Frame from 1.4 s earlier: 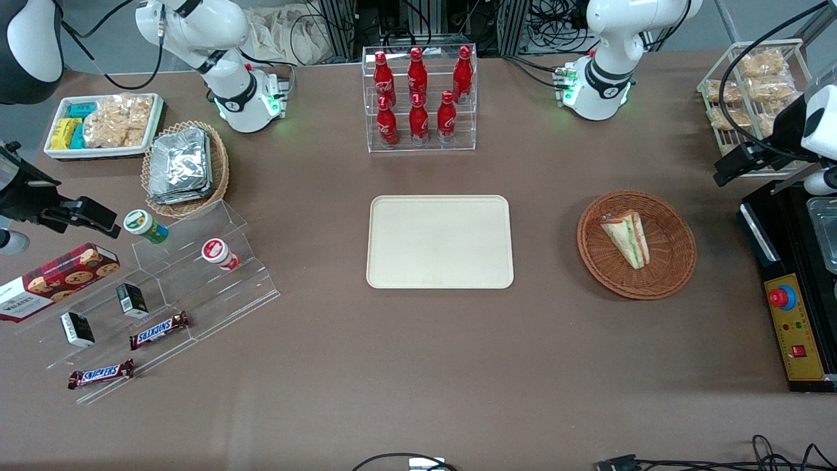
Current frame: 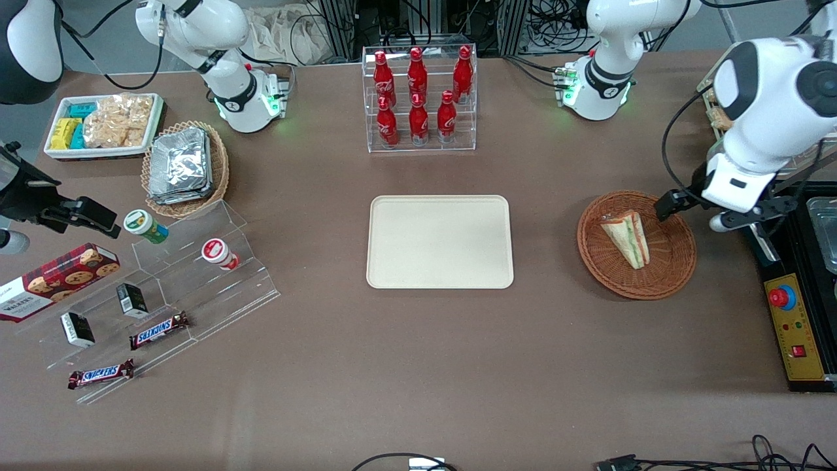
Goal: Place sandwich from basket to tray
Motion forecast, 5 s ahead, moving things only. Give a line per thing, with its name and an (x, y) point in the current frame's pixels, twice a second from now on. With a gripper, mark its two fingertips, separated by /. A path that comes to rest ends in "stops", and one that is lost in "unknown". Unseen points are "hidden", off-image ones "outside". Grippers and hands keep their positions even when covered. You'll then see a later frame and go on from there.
wrapped triangular sandwich: (628, 238) (628, 238) (628, 238) (638, 230) (657, 214) (676, 199) (657, 187) (567, 192) (510, 217) (498, 235) (492, 243)
gripper: (661, 218)/(701, 206) (633, 230)/(667, 218) (614, 241)/(644, 231) (609, 243)/(636, 233) (618, 242)/(630, 238) (662, 205)/(672, 202) (678, 176)/(691, 174) (533, 170)/(543, 168) (493, 202)/(503, 201) (491, 229)/(500, 230) (485, 234)/(494, 234)

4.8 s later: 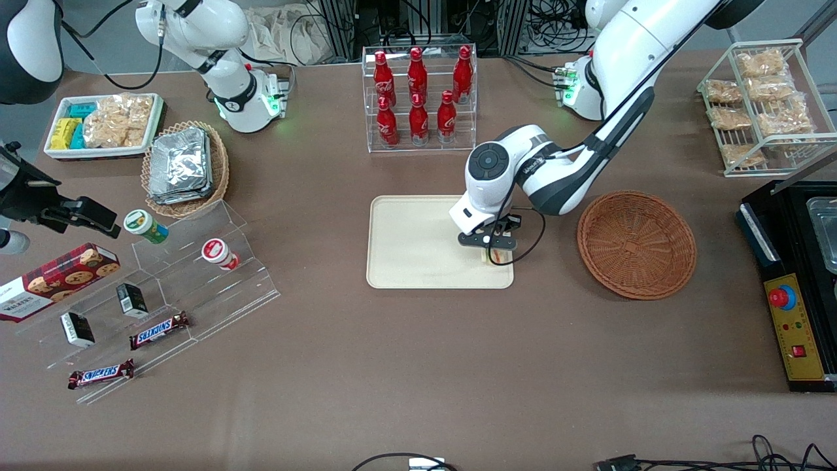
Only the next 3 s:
gripper: (487, 232)/(496, 233) (481, 236)/(490, 236) (477, 239)/(500, 239) (474, 241)/(510, 238) (480, 223)/(520, 216) (574, 220)/(624, 212) (680, 210)/(734, 201)

